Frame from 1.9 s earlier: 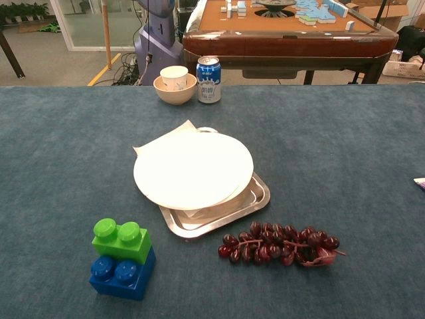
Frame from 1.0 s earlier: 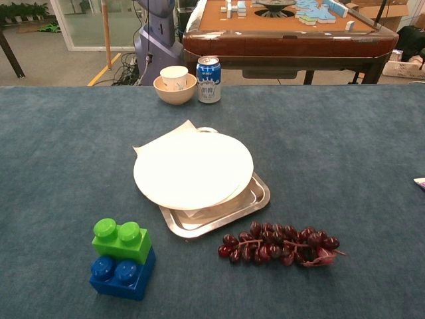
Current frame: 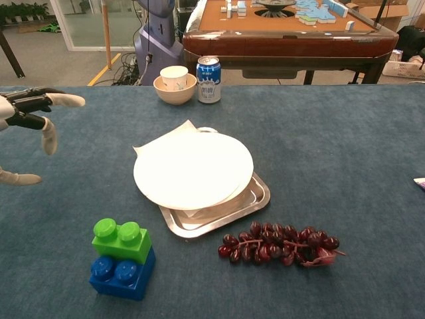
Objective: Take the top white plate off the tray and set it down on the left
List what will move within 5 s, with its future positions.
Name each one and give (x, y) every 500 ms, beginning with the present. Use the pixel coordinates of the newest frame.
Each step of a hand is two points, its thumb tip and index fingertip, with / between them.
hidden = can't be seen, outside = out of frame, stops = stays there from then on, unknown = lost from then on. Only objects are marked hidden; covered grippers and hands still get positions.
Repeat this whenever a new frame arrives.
five-fingered robot hand: (40, 179)/(50, 153) (65, 183)/(89, 149) (84, 189)/(103, 163) (95, 192)/(114, 167) (108, 191)/(124, 167) (113, 191)/(131, 166) (117, 192)/(136, 166) (119, 192)/(137, 166) (121, 193)/(138, 168) (123, 194)/(139, 169) (125, 191)/(137, 171)

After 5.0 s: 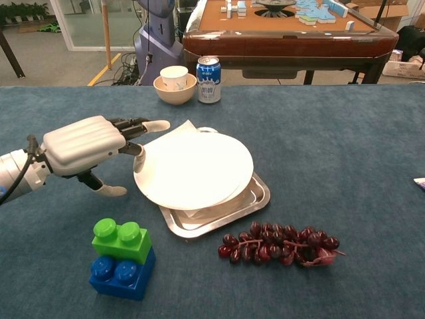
shallow white paper plate: (189, 171) (189, 171) (189, 171) (189, 171) (190, 171) (190, 170) (186, 169) (180, 166) (175, 161) (177, 158) (182, 154)
white paper napkin: (188, 167) (188, 167) (188, 167) (188, 167) (188, 167) (187, 167) (185, 168) (181, 169) (181, 172) stops
five-fingered robot hand: (125, 191)/(137, 171) (128, 186)/(137, 172) (130, 186)/(138, 173) (133, 186)/(141, 175) (136, 186)/(143, 176) (138, 182)/(144, 176) (137, 176)/(141, 174) (132, 169)/(134, 167) (127, 160)/(129, 158) (131, 153)/(133, 150) (141, 146)/(142, 143)

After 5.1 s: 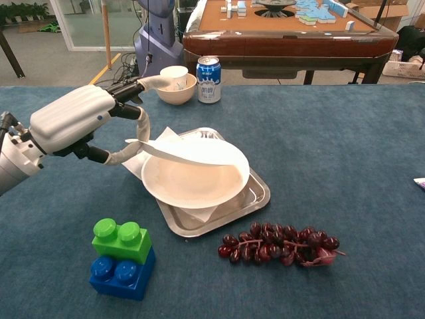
shallow white paper plate: (182, 152) (183, 142) (181, 132) (160, 113) (129, 86) (88, 74) (58, 88) (38, 104) (31, 118) (30, 129) (28, 139)
five-fingered robot hand: (141, 144)/(143, 141) (141, 127)/(144, 125) (143, 105)/(147, 102) (126, 75)/(129, 72) (96, 48)/(99, 45) (61, 43)/(61, 40) (39, 62)/(38, 59) (26, 85)/(25, 82) (16, 102)/(16, 99) (11, 124)/(21, 106) (3, 140)/(18, 114)

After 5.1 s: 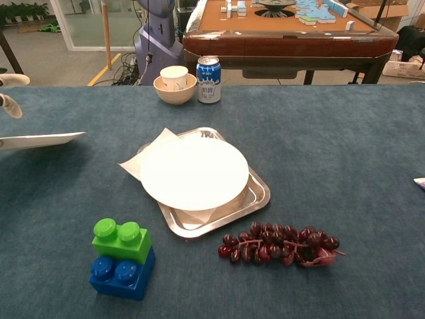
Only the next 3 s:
shallow white paper plate: (28, 141) (30, 152) (33, 162) (36, 174) stops
five-fingered robot hand: (2, 143)/(17, 116) (4, 161)/(25, 127) (8, 178)/(34, 134) (7, 183)/(35, 132) outside outside outside

